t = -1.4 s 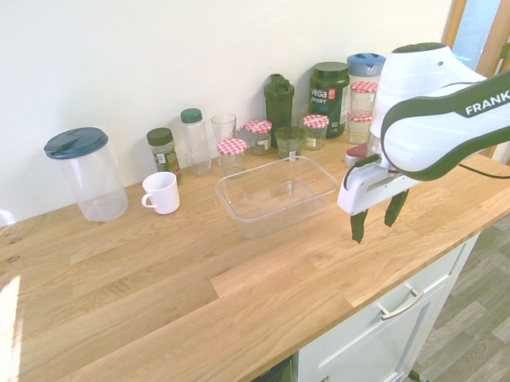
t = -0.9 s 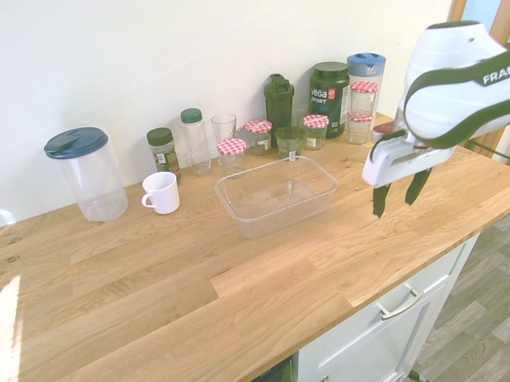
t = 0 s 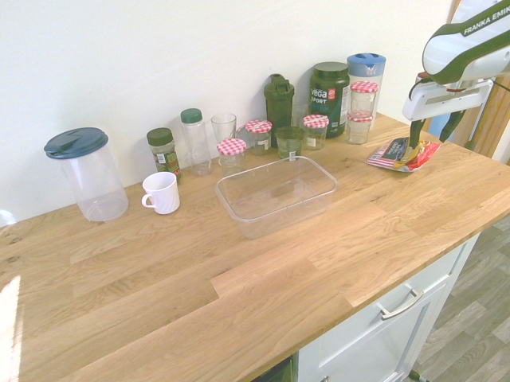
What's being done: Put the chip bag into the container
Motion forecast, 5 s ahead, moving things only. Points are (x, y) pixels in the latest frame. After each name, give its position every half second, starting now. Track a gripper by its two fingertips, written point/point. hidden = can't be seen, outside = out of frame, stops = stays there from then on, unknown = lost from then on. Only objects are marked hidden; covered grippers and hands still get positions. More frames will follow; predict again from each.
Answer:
potato chip bag: (403, 154) (403, 154) (403, 154) (401, 153) (398, 151) (393, 148) (352, 128) (295, 145) (284, 174) (280, 189) (279, 193)
robot gripper: (413, 147)/(441, 142) (397, 144)/(423, 139) (393, 150)/(418, 143) (394, 147)/(412, 142) (395, 145)/(405, 142) (392, 142)/(397, 139) (351, 121)/(355, 118) (292, 140)/(296, 136) (280, 168)/(284, 164) (275, 180)/(279, 176) (272, 178)/(283, 171)

